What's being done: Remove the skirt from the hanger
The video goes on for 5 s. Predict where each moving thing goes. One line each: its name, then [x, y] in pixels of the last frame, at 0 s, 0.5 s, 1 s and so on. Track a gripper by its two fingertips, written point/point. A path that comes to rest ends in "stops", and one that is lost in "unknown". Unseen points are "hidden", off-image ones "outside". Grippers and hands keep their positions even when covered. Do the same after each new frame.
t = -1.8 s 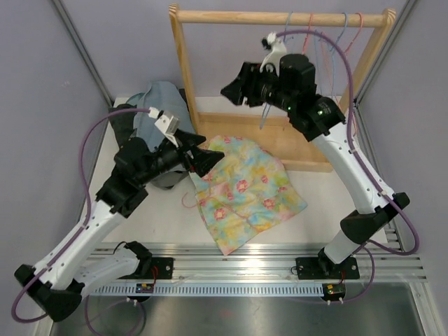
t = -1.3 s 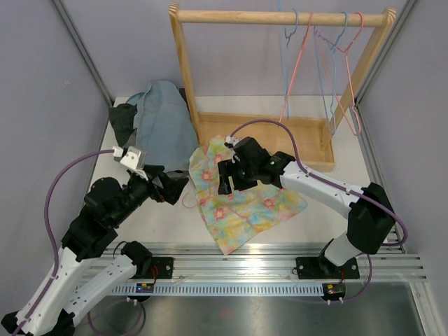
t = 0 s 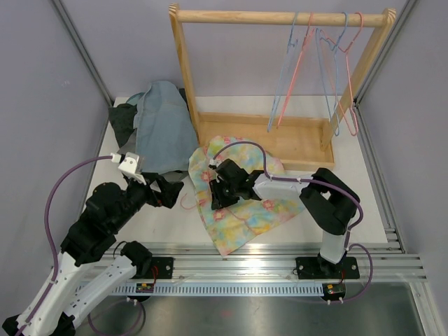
floral pastel skirt: [243, 192] [245, 197] [205, 159] [208, 153] [212, 146] [216, 140] [213, 140] [212, 137] [212, 125] [208, 118] [207, 117]
pink wire hanger: [221, 201] [218, 196] [209, 155] [213, 148] [218, 141] [221, 135] [220, 134] [219, 132] [218, 121] [216, 116] [212, 116]
robot's left gripper: [159, 174]/[183, 182] [159, 174]/[183, 182] [171, 174]/[192, 183] [198, 176]/[214, 182] [206, 186]/[215, 187] [206, 179]/[210, 179] [209, 174]/[212, 172] [216, 171]/[220, 170] [212, 176]/[216, 177] [215, 180]/[220, 181] [221, 177]/[223, 176]
robot's right gripper: [214, 208]/[220, 206] [217, 205]/[217, 205] [205, 151]/[205, 151] [206, 145]/[206, 145] [215, 133]/[215, 133] [216, 130]/[216, 130] [215, 127]/[215, 127] [215, 128]/[215, 128] [211, 117]/[211, 117] [210, 108]/[210, 108] [205, 108]/[205, 108]

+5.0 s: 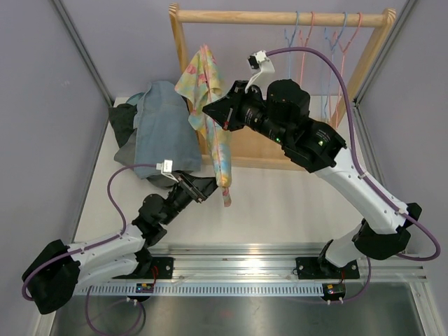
floral pastel skirt: [206, 117] [209, 124] [214, 130] [223, 134] [229, 138] [184, 165] [176, 171] stops
pink wire hanger: [213, 116] [217, 117] [227, 116] [240, 116] [276, 111] [278, 112] [258, 95] [238, 69] [240, 65] [241, 71] [237, 73]
robot's left gripper: [220, 178]/[223, 177] [216, 157]/[216, 157] [176, 168]/[176, 168] [179, 170]/[179, 170] [150, 134]/[150, 134] [121, 92]/[121, 92] [124, 59]/[126, 58] [123, 103]/[144, 93] [141, 145]/[165, 141] [148, 162]/[171, 158] [143, 178]/[166, 170]
robot's right gripper: [206, 108]/[206, 108] [205, 117]/[205, 117] [221, 106]/[221, 106] [230, 108]/[230, 108] [274, 111]/[274, 111] [279, 116]/[279, 116] [245, 117]/[245, 117] [234, 66]/[234, 66] [231, 68]/[231, 68] [226, 69]/[248, 77] [261, 83]/[280, 87]

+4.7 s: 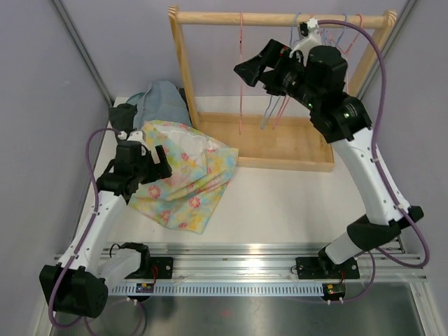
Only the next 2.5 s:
floral pastel skirt: [176, 174] [177, 172] [179, 169] [165, 132] [157, 115] [157, 118]
robot's left gripper: [146, 174]/[170, 168] [150, 189]/[171, 180] [162, 181]/[162, 181] [133, 94]/[133, 94] [136, 100]/[158, 90] [119, 122]/[147, 119]
robot's right gripper: [236, 68]/[258, 75] [266, 91]/[284, 94] [267, 101]/[286, 105] [268, 103]/[288, 106] [281, 115]/[301, 117] [319, 149]/[339, 145]

